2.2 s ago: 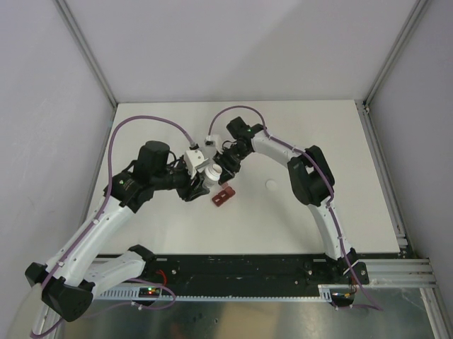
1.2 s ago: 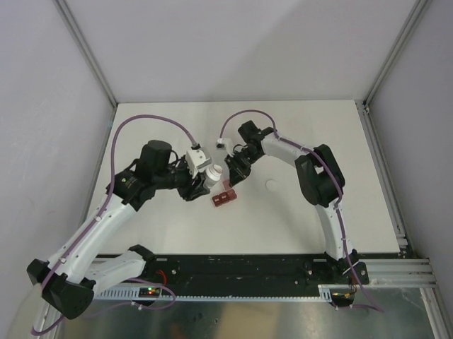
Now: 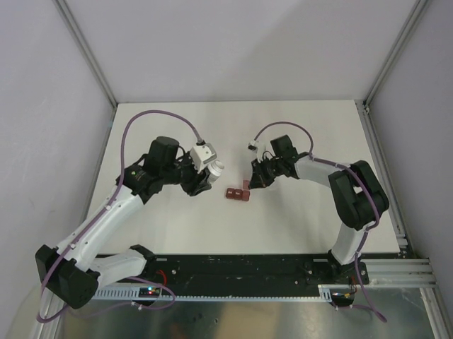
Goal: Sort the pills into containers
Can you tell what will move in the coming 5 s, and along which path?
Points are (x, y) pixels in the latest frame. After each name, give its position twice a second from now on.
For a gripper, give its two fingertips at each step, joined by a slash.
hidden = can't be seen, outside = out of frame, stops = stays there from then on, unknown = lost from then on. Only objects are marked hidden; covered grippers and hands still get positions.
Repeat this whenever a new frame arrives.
white pill bottle: (211, 174) (211, 173) (211, 172) (211, 173) (210, 175) (212, 180) (215, 188) (215, 192) stops
robot's left gripper: (204, 176)/(210, 186) (205, 174)/(211, 185) (205, 173)/(211, 184) (205, 173)/(211, 184) (203, 175)/(210, 185) (206, 182)/(212, 193) (210, 190)/(215, 202) stops
robot's right gripper: (249, 187)/(249, 187) (252, 188)/(252, 188) (250, 191)/(251, 190) (246, 195)/(249, 193) (244, 198)/(247, 195) (246, 194)/(252, 189) (248, 194)/(254, 189) (242, 193)/(246, 190) (243, 193)/(244, 192) (248, 188)/(248, 188) (249, 184)/(250, 184)

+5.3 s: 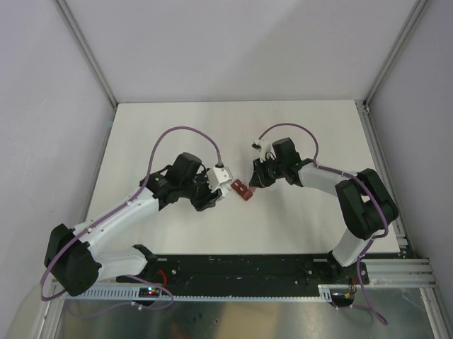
white pill bottle: (215, 192) (216, 193) (217, 194) (221, 192) (229, 184) (236, 183) (239, 186) (240, 187) (240, 182) stops
robot's left gripper: (210, 193)/(215, 205) (210, 194)/(215, 205) (210, 194)/(215, 206) (213, 196)/(217, 207) (220, 187)/(226, 197) (227, 191)/(234, 199) (229, 196)/(237, 204) (228, 198)/(235, 207) (230, 186)/(237, 196) (232, 181)/(239, 192) (236, 182)/(242, 193)
robot's right gripper: (250, 184)/(251, 183) (249, 185)/(253, 182) (249, 186)/(255, 183) (248, 182)/(258, 176) (259, 164)/(277, 155) (279, 153)/(300, 148) (283, 152)/(302, 148) (279, 155)/(297, 151) (256, 176)/(267, 167) (250, 182)/(257, 174) (247, 180)/(252, 174)

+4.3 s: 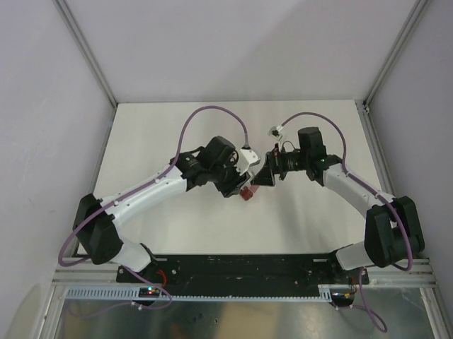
white pill bottle: (240, 180) (242, 181) (244, 181) (243, 178) (242, 168) (241, 161) (242, 160) (242, 160) (242, 160) (240, 167) (237, 173)
robot's left gripper: (232, 181)/(239, 192) (235, 182)/(241, 193) (236, 182)/(242, 193) (235, 179)/(242, 191) (234, 157)/(246, 177) (235, 146)/(249, 170) (238, 146)/(250, 167) (239, 150)/(248, 165) (240, 153)/(247, 166) (237, 160)/(244, 173) (230, 166)/(237, 179)
robot's right gripper: (251, 182)/(259, 173) (248, 180)/(254, 173) (245, 181)/(249, 176) (245, 179)/(247, 176) (247, 165)/(247, 164) (249, 152)/(248, 152) (250, 150)/(248, 151) (250, 151)/(249, 151) (249, 153)/(248, 154) (249, 158)/(250, 157) (256, 155)/(262, 154)

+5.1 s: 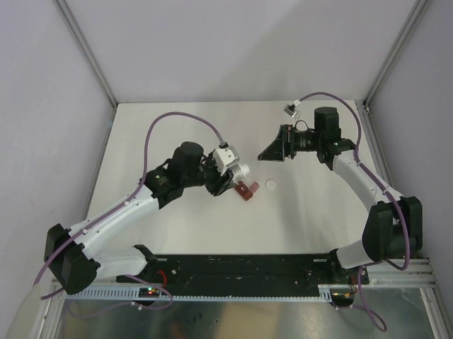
white pill bottle: (236, 174) (232, 181) (233, 182) (234, 186) (234, 189) (234, 190) (236, 189) stops
robot's left gripper: (228, 172)/(234, 184) (224, 180)/(231, 191) (225, 181)/(232, 193) (226, 185)/(232, 196) (226, 190)/(232, 200) (226, 194)/(232, 204) (228, 192)/(235, 201) stops
robot's right gripper: (259, 157)/(265, 154) (269, 163)/(277, 157) (275, 165)/(285, 158) (277, 167)/(288, 159) stops

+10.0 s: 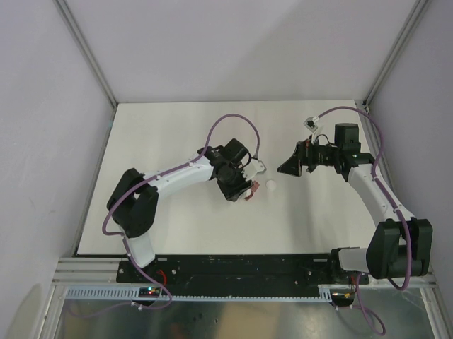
white pill bottle: (241, 186) (241, 186) (239, 185) (236, 181) (238, 175) (240, 170) (240, 167) (242, 164) (244, 164) (243, 166) (239, 171)
robot's left gripper: (230, 190)/(235, 200) (231, 189)/(236, 199) (229, 188)/(235, 199) (227, 180)/(234, 191) (231, 175)/(238, 186) (234, 169)/(241, 180) (236, 167)/(243, 178) (239, 164)/(246, 175) (240, 164)/(247, 176) (242, 167)/(248, 178) (235, 172)/(242, 183)
robot's right gripper: (278, 169)/(289, 162) (279, 168)/(289, 162) (278, 169)/(289, 162) (270, 176)/(279, 169) (257, 173)/(263, 165) (250, 171)/(254, 166) (245, 173)/(248, 168) (247, 171)/(251, 165) (248, 170)/(253, 163) (249, 171)/(254, 163) (255, 166)/(264, 157)

